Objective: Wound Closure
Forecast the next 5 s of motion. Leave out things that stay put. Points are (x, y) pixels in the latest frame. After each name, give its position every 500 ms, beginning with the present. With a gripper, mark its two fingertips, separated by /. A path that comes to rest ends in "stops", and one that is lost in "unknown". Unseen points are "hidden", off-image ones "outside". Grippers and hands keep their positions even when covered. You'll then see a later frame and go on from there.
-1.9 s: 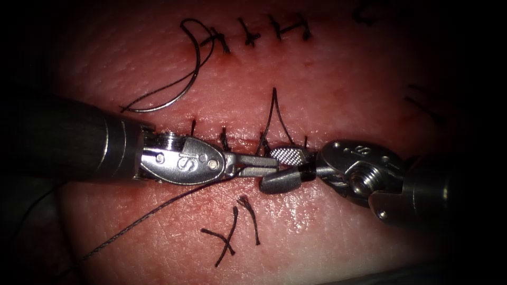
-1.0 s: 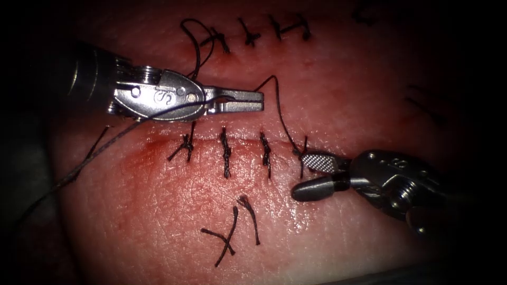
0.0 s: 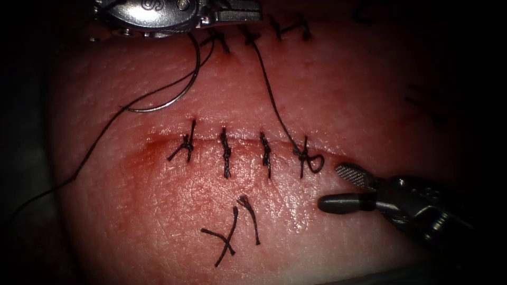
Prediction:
left gripper: (261, 6)/(261, 16) (257, 3)/(257, 13) (254, 6)/(254, 17) (251, 9)/(251, 19) (249, 4)/(249, 15) (249, 1)/(249, 9) (249, 0)/(249, 5) outside outside outside outside
right gripper: (337, 169)/(318, 204) (340, 139)/(316, 164) (323, 145)/(314, 156) (318, 154)/(312, 160) (332, 186)/(327, 193) (335, 164)/(324, 193) (360, 135)/(345, 173) (380, 107)/(365, 140) (340, 103)/(324, 138) (295, 115)/(278, 151) (282, 111)/(265, 147)

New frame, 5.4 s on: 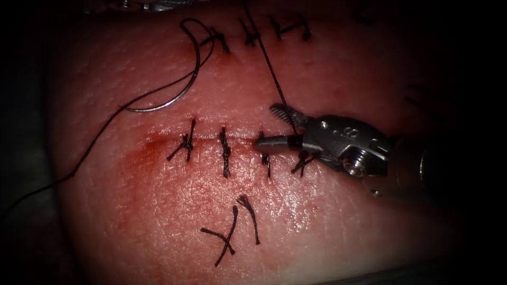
long black suture thread: (165, 85) (161, 87) (158, 88) (162, 87) (191, 117) (177, 125) (151, 126) (130, 127) stops
short black thread offcut: (251, 218) (251, 218) (251, 218) (251, 218) (251, 218) (250, 214) (248, 208) (247, 205) (244, 210) stops
left gripper: outside outside outside outside (414, 64)/(414, 78) (393, 111)/(387, 139) (365, 170)/(353, 215) (344, 216)/(327, 277) (343, 210)/(333, 279) (338, 179)/(336, 248) (329, 131)/(338, 196)
right gripper: (271, 108)/(254, 144) (259, 113)/(249, 133) (251, 118)/(248, 124) (345, 101)/(330, 131) (403, 107)/(392, 145) (411, 111)/(399, 148) (410, 112)/(394, 149) (409, 113)/(390, 149) (407, 114)/(388, 151) (402, 116)/(382, 154) (394, 119)/(373, 158)

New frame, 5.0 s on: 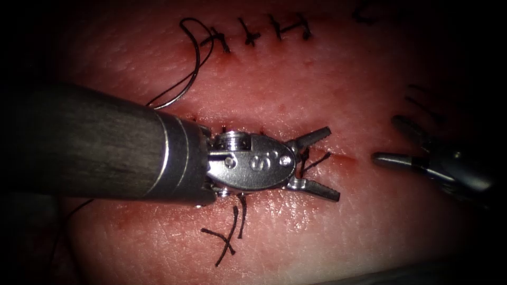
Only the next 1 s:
left gripper: (329, 131)/(338, 196) (327, 127)/(335, 180) (337, 146)/(339, 163)

